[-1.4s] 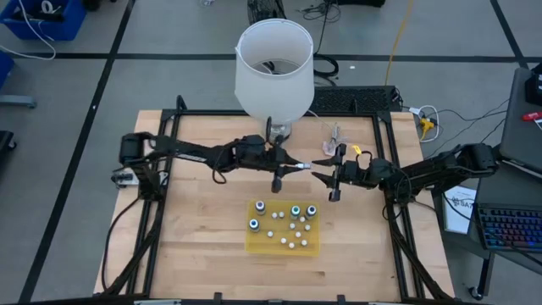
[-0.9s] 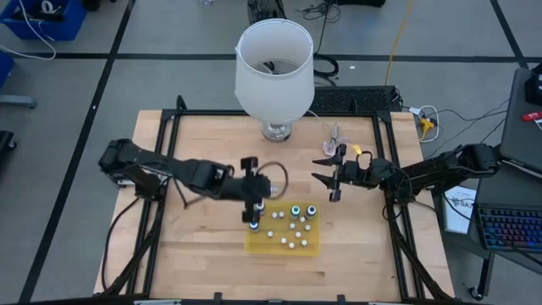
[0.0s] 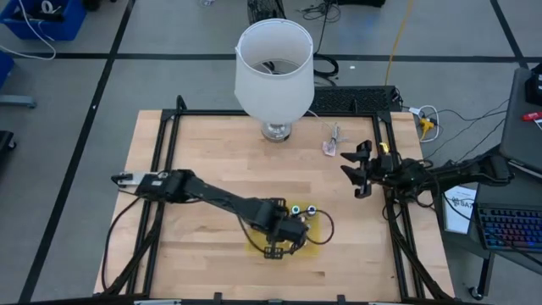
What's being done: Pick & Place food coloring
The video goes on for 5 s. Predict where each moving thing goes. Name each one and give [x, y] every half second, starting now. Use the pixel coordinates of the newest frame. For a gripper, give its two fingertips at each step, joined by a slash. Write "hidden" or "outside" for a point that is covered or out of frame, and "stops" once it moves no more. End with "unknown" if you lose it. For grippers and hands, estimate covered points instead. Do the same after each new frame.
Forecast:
robot's left gripper: [280, 229]/[280, 232] [271, 226]/[272, 229] [269, 227]/[270, 230] [268, 224]/[268, 231] [283, 217]/[283, 225] [280, 196]/[280, 207] [230, 156]/[231, 163] [214, 160]/[215, 166] stops

